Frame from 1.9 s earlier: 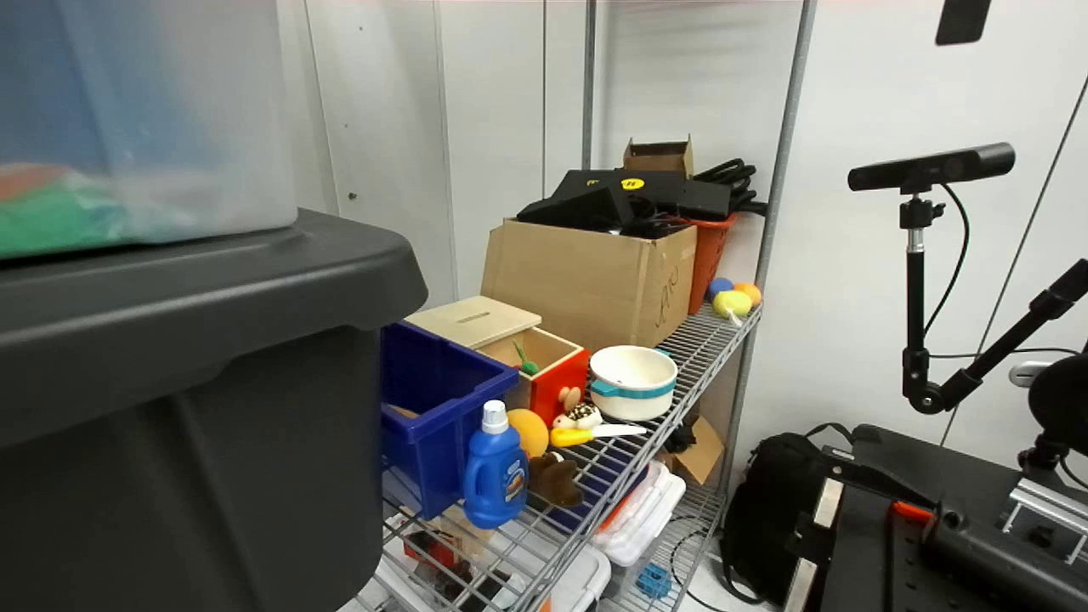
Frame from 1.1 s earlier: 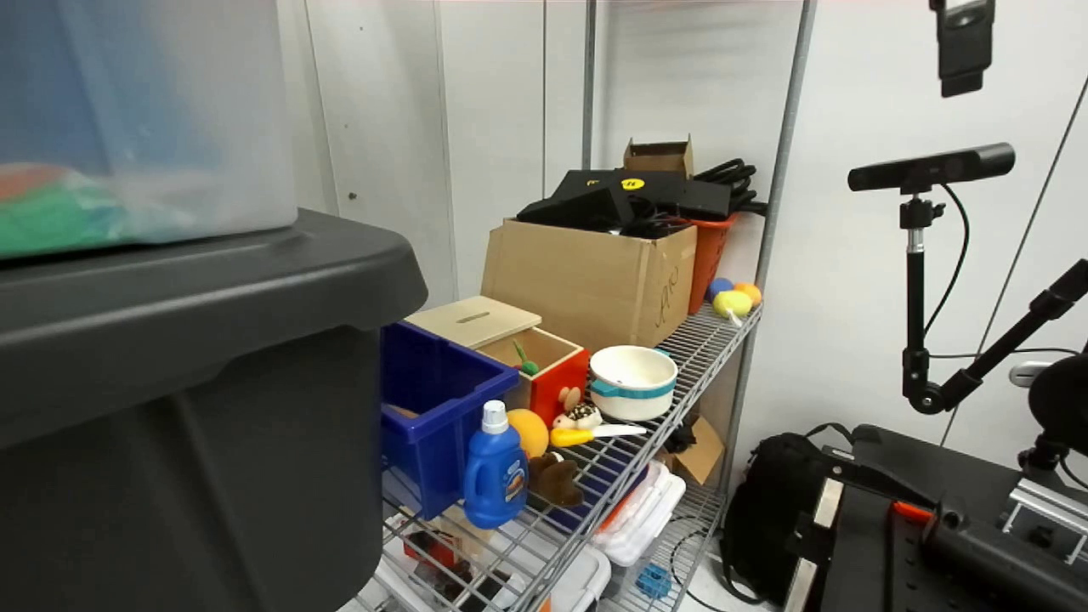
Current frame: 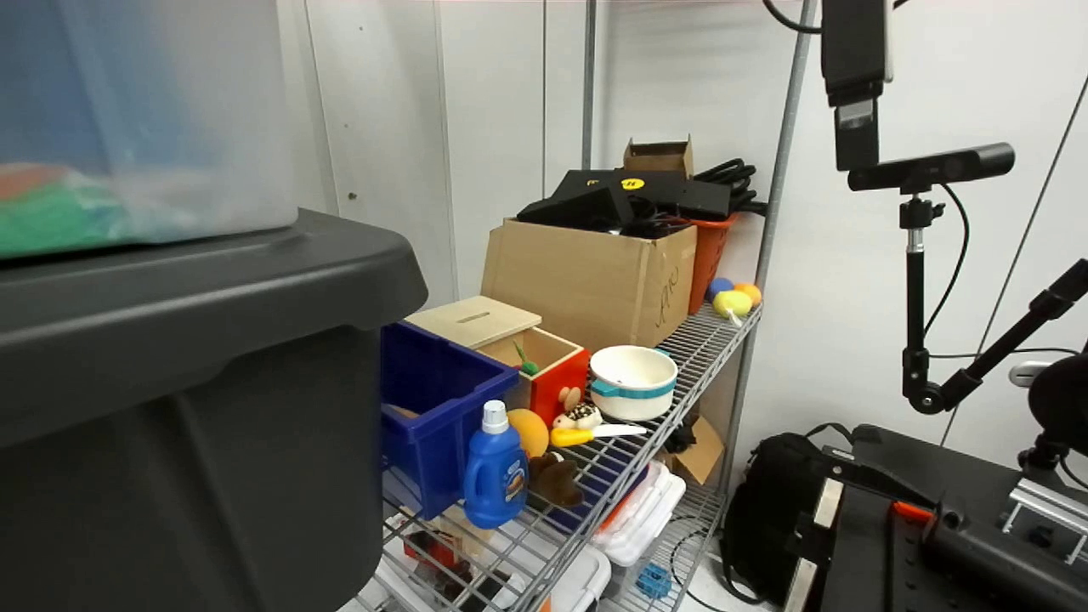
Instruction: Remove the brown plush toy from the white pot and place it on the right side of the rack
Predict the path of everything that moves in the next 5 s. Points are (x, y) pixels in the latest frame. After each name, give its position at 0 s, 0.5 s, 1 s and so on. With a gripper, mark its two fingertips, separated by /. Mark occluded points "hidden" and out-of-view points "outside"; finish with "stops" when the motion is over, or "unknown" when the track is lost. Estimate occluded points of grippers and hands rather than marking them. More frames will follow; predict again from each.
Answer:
gripper: (859, 157)/(855, 169) (840, 224)/(822, 244) (817, 238)/(794, 257) (779, 214)/(748, 225) (762, 222)/(726, 230) (748, 222)/(711, 230) (725, 206)/(687, 210) (724, 206)/(685, 210) (739, 203)/(700, 207) (718, 180)/(681, 183) (682, 210)/(646, 217)

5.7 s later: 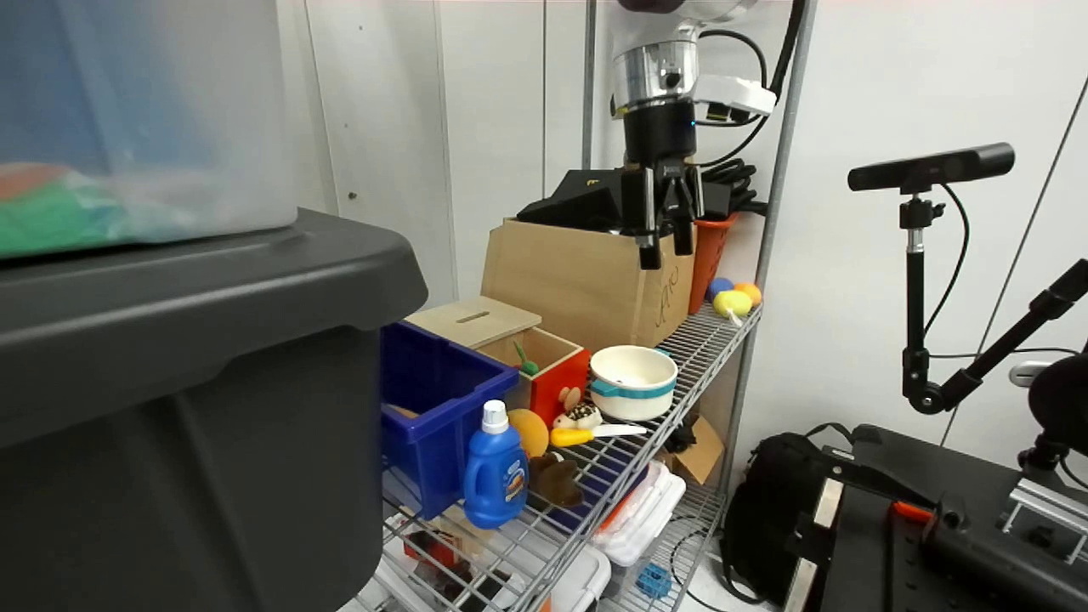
gripper: (683, 256)/(651, 269) (698, 271)/(671, 288) (676, 273)/(651, 292) (652, 290)/(628, 310) (657, 303)/(634, 324) (672, 311)/(645, 334) (700, 307)/(673, 331) (712, 293)/(686, 315) (695, 288)/(670, 309) (684, 288)/(660, 309) (668, 290)/(644, 311)

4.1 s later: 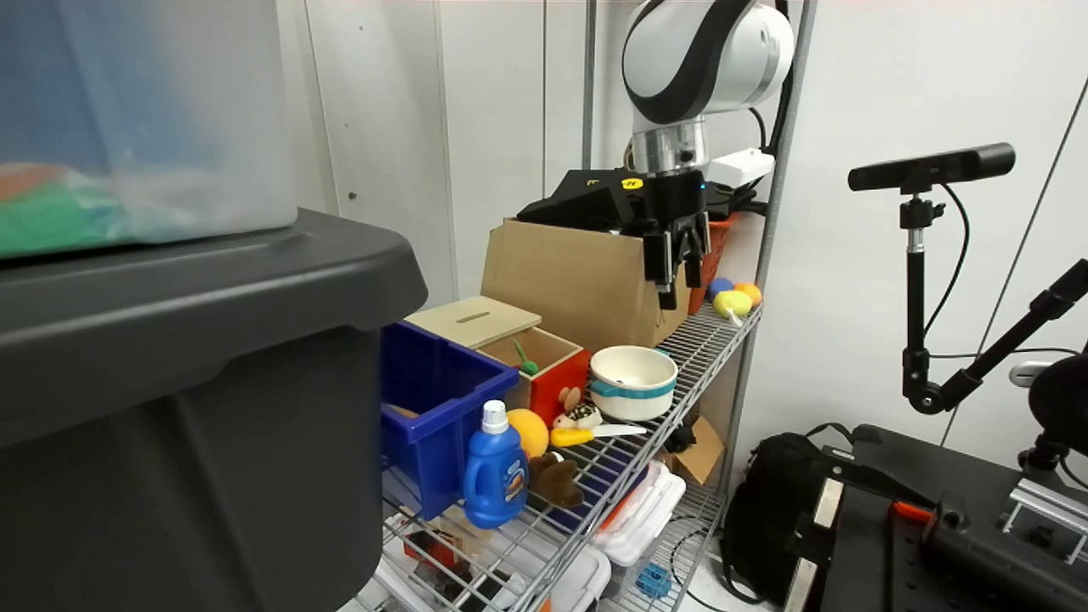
gripper: (693, 288)/(668, 309) (683, 288)/(659, 309) (666, 290)/(642, 311) (654, 305)/(631, 327) (651, 324)/(628, 347) (652, 331)/(629, 355) (657, 343)/(634, 367) (656, 344)/(633, 368) (653, 340)/(631, 363) (639, 345)/(617, 367) (629, 355)/(607, 377)

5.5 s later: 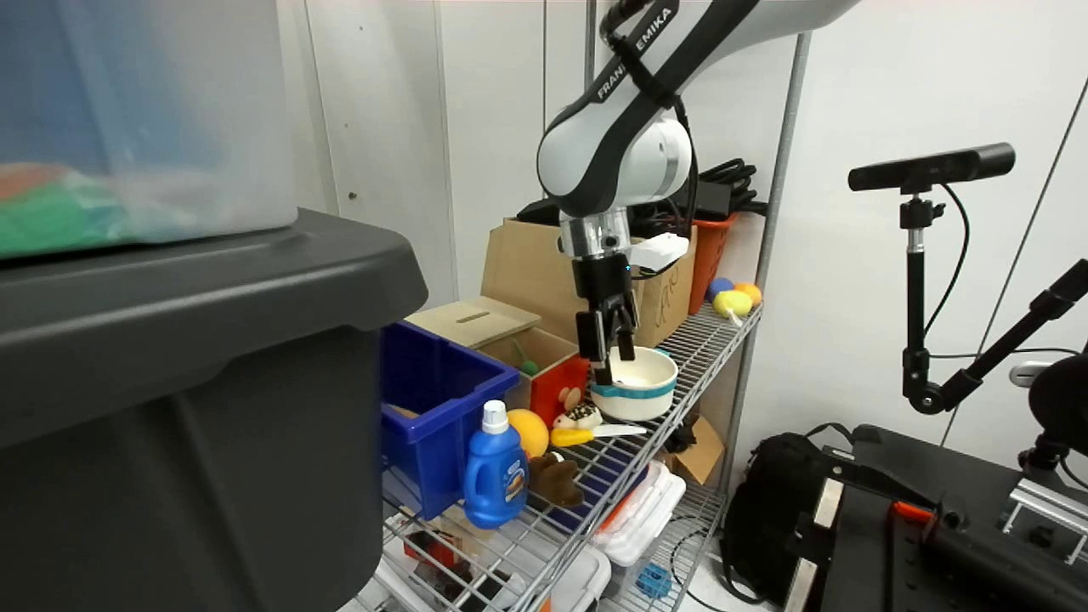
gripper: (627, 361)/(604, 384) (629, 363)/(606, 386) (636, 362)/(613, 383) (654, 357)/(630, 377) (663, 355)/(639, 375) (672, 348)/(647, 367) (665, 339)/(640, 357) (652, 338)/(627, 356) (638, 347)/(613, 365) stops

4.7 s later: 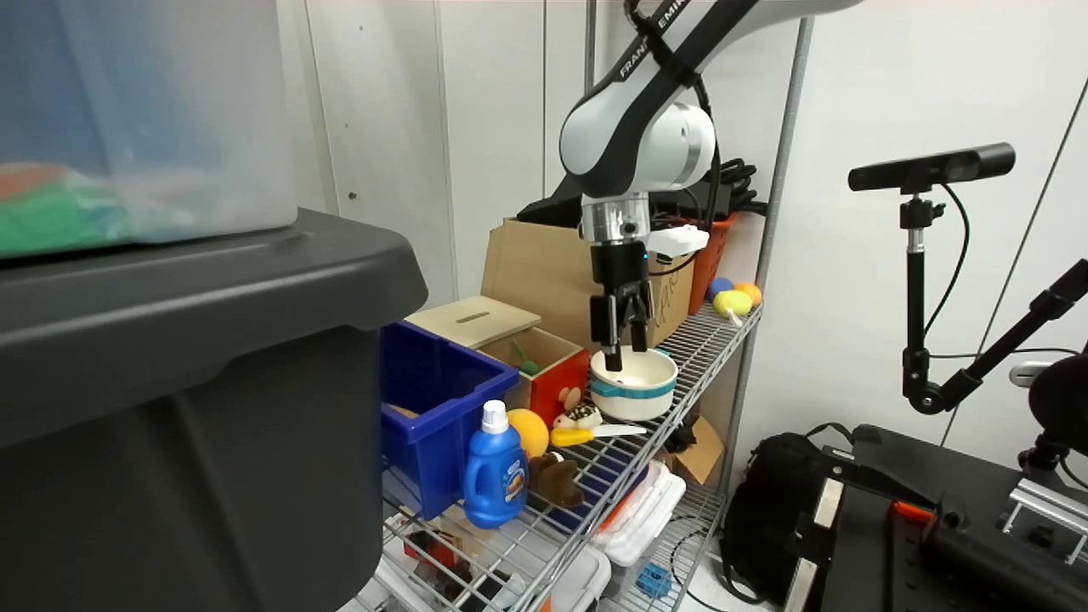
gripper: (639, 352)/(614, 370) (641, 356)/(615, 373) (651, 356)/(625, 373) (661, 354)/(635, 370) (661, 354)/(635, 370) (666, 353)/(640, 369) (674, 354)/(648, 370) (672, 350)/(647, 366) (667, 343)/(642, 358) (656, 343)/(632, 358) (646, 343)/(622, 358)

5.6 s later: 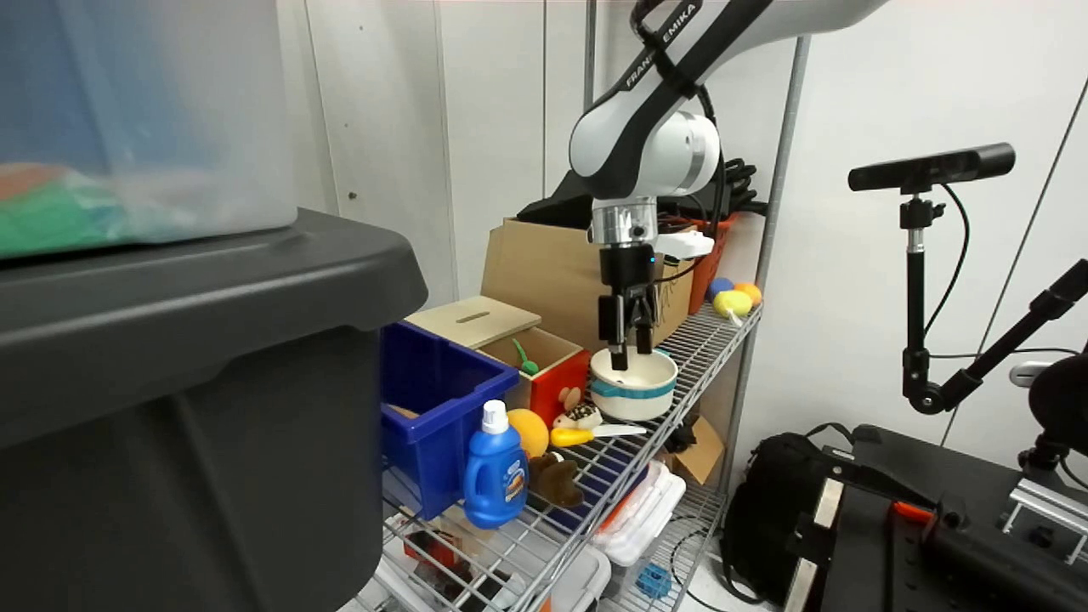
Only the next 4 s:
gripper: (644, 355)/(620, 370) (645, 363)/(621, 378) (644, 368)/(620, 383) (640, 369)/(617, 384) (636, 368)/(612, 383) (633, 370)/(610, 385) (628, 382)/(617, 389) stops

